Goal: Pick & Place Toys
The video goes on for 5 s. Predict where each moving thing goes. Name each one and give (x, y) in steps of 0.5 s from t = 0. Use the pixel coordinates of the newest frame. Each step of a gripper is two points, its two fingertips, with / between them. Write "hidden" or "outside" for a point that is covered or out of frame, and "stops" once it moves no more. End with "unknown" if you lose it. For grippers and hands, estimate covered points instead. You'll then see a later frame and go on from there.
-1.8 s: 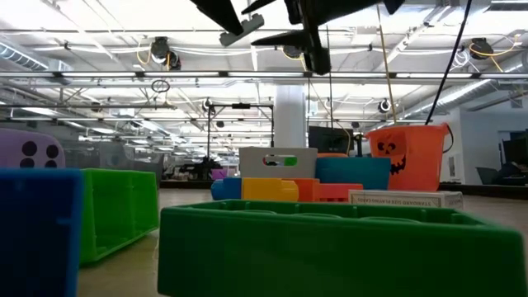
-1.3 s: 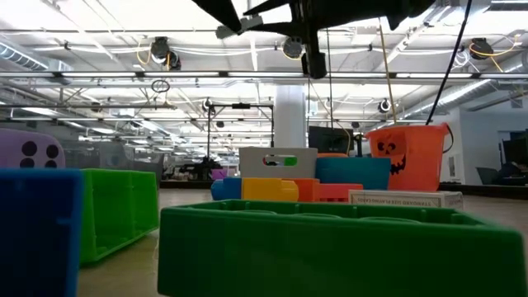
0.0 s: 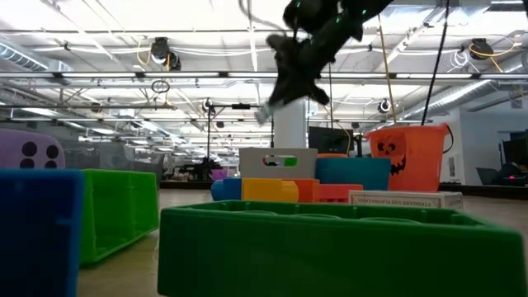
small gray toy brick: (266, 111) (275, 161) (278, 163) (279, 163) (279, 163) (279, 163) (279, 163) hidden hidden hidden hidden
robot's left gripper: outside outside outside outside outside outside outside (70, 113)/(142, 91) (100, 134)/(176, 116) (75, 172)/(156, 161) (83, 180)/(159, 173)
robot's right gripper: (270, 103)/(273, 106) (278, 150)/(281, 152) (278, 150)/(284, 154) (257, 86)/(266, 98) outside outside outside outside outside stops

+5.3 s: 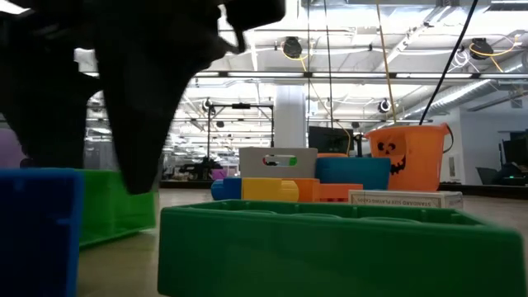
robot's left gripper: (59, 197)/(132, 196) (61, 203)/(103, 204) (78, 198)/(104, 199) (136, 112)/(154, 106) outside outside outside outside outside outside outside

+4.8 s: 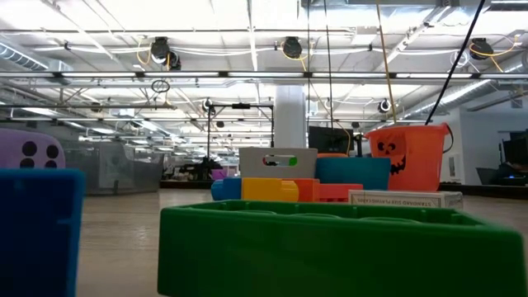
light green toy block: hidden hidden hidden (251, 21) (257, 103) (261, 133) hidden hidden hidden hidden hidden
robot's right gripper: outside outside outside (237, 15)/(243, 28) (257, 122)/(266, 127) (261, 152)/(272, 155) (260, 152)/(275, 155) (250, 90)/(264, 100) outside/(258, 2) outside (357, 95)/(348, 97)

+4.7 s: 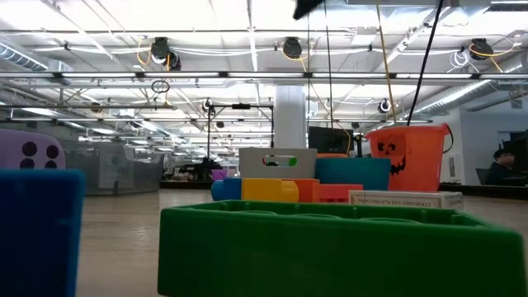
red toy brick: (339, 193) (339, 193) (339, 193) (338, 193) (338, 193) (300, 144) (266, 93) (273, 94) (275, 128) (277, 162) hidden
robot's left gripper: outside outside outside outside outside outside outside outside (174, 1)/outside stops
robot's right gripper: (292, 1)/(297, 21) (359, 135)/(346, 134) (321, 157)/(314, 156) (340, 182)/(329, 179) (352, 200)/(342, 196) (324, 176)/(322, 178) (247, 62)/(250, 69) (275, 100)/(280, 103) (274, 148)/(278, 150) (282, 162)/(286, 163) (275, 118)/(280, 122)

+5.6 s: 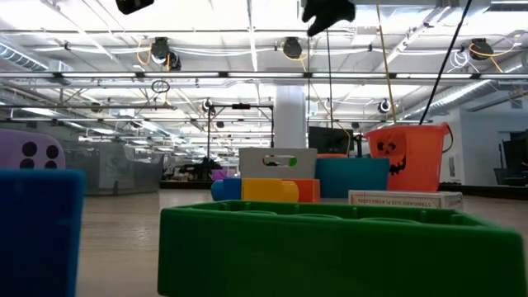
white playing card box: (405, 201) (405, 201) (405, 201) (406, 201) (409, 200) (401, 197) (401, 197) (401, 197) (401, 197) (401, 194) (401, 183)
robot's right gripper: (302, 23)/(308, 37) (346, 71)/(359, 86) (381, 150)/(401, 167) (414, 187)/(430, 196) (436, 200)/(444, 196) (395, 157)/(409, 162) (392, 148)/(401, 158) (389, 143)/(396, 157) (392, 162)/(401, 168) (401, 183)/(412, 186) (402, 191)/(410, 195)

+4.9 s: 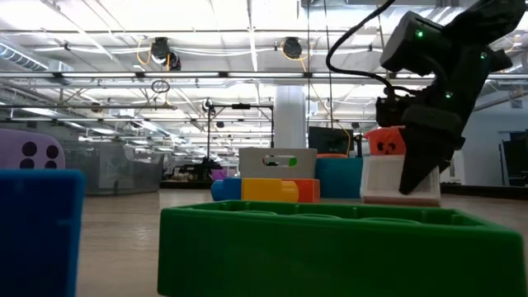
white playing card box: (400, 181) (398, 192) (395, 197) (394, 197) (378, 186) (346, 150) (278, 46) (273, 29) (278, 40) stops
robot's left gripper: outside outside outside outside outside outside (208, 17)/outside (248, 22)/outside (258, 34)/(267, 12) (255, 46)/(265, 27) (262, 54)/(273, 33)
robot's right gripper: (405, 192)/(412, 195) (406, 190)/(409, 196) (411, 187)/(408, 195) (410, 197)/(412, 199) (408, 202)/(411, 200) (357, 162)/(365, 173) (280, 38)/(288, 54) (277, 37)/(289, 48) (281, 45)/(292, 53) stops

